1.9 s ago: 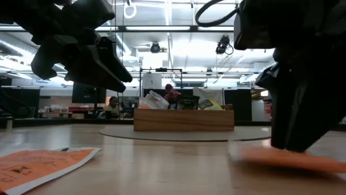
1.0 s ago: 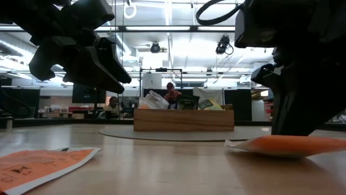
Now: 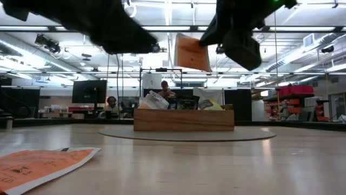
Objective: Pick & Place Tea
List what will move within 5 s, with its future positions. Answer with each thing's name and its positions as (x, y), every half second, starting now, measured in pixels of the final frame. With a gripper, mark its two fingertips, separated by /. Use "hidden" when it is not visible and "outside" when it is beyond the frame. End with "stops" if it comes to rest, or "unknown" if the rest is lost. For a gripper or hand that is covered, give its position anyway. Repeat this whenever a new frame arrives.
orange tea packet: (192, 53) (185, 44) (176, 37) (171, 40) (161, 51) (149, 64) (151, 73) (157, 88) (155, 96) (154, 99) (153, 102)
robot's left gripper: (153, 51)/(154, 43) (164, 37)/(171, 19) (170, 32)/(175, 13) (171, 32)/(172, 29) (165, 47)/(165, 47) (145, 55)/(145, 55) (152, 66)/(152, 66) (158, 81)/(158, 81) (155, 89)/(155, 90) stops
robot's right gripper: (201, 45)/(201, 45) (195, 34)/(195, 34) (185, 27)/(185, 27) (182, 27)/(182, 27) (180, 27)/(183, 17) (186, 15)/(192, 3) (183, 18)/(190, 7) (183, 19)/(190, 8) (183, 20)/(189, 10) stops

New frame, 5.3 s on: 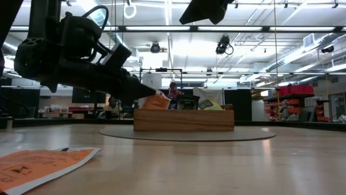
orange tea packet: (37, 166) (37, 166) (37, 166) (37, 166) (37, 166) (37, 166) (37, 166) (37, 166) (37, 166) (37, 166) (44, 157)
robot's left gripper: (151, 90)/(155, 92) (147, 89)/(151, 91) (148, 83)/(152, 85) (152, 46)/(154, 47) (125, 69)/(115, 65) (107, 83)/(92, 77) (88, 80)/(68, 72) (97, 83)/(74, 79) (85, 94)/(40, 86) (87, 136)/(10, 135) (90, 157)/(23, 164)
robot's right gripper: (181, 21)/(187, 12) (181, 22)/(187, 12) (181, 22)/(187, 13) (187, 30)/(193, 21) (188, 37)/(193, 29) (170, 45)/(168, 46) (167, 74)/(159, 75) (198, 98)/(186, 94) (238, 120)/(227, 110) (244, 139)/(234, 127) (236, 135)/(227, 123)

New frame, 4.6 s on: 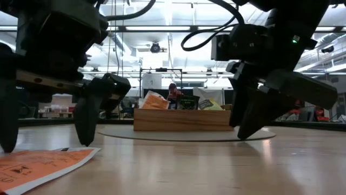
orange tea packet: (37, 166) (46, 154) (78, 144) (115, 127) (150, 95) (152, 75) (154, 82) (156, 89) (156, 98) (155, 105) (156, 105)
robot's left gripper: (87, 141)/(10, 142) (89, 157)/(34, 163) (86, 157)/(85, 157) (108, 128)/(108, 128) (138, 94)/(137, 94) (140, 72)/(140, 72) (143, 75)/(143, 75) (145, 83)/(145, 84) (142, 96)/(142, 97) (145, 99)/(143, 103) (148, 90)/(143, 103)
robot's right gripper: (242, 137)/(232, 125) (235, 134)/(227, 123) (232, 132)/(224, 120) (234, 132)/(226, 120) (212, 87)/(210, 80) (176, 51)/(181, 49) (173, 49)/(179, 48) (176, 50)/(181, 50) stops

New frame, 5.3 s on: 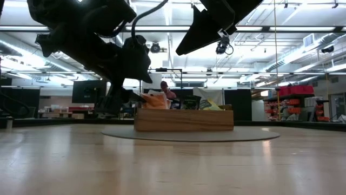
robot's left gripper: (151, 85)/(145, 102) (150, 81)/(144, 101) (152, 78)/(145, 102) (151, 73)/(144, 100) (155, 72)/(147, 100) (158, 69)/(151, 97) (159, 49)/(157, 72) (147, 42)/(150, 50) (124, 43)/(124, 42) (111, 34)/(111, 34) (104, 29)/(104, 29)
robot's right gripper: (178, 53)/(183, 52) (178, 54)/(184, 52) (178, 54)/(184, 52) (178, 54)/(184, 53) (178, 54)/(184, 53) (179, 54)/(184, 52) (180, 55)/(185, 52) (184, 57)/(188, 54) (185, 58)/(188, 56) (184, 60)/(188, 58) (190, 65)/(192, 63)

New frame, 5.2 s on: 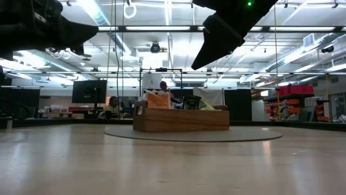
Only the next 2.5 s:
robot's left gripper: (99, 30)/(99, 30) (88, 39)/(88, 39) (87, 45)/(87, 45) (87, 46)/(87, 46) (87, 47)/(87, 46) (87, 49)/(87, 49)
robot's right gripper: (193, 68)/(196, 65) (216, 77)/(218, 74) (236, 68)/(236, 68) (254, 47)/(254, 47) (270, 32)/(270, 32) (270, 38)/(270, 38)

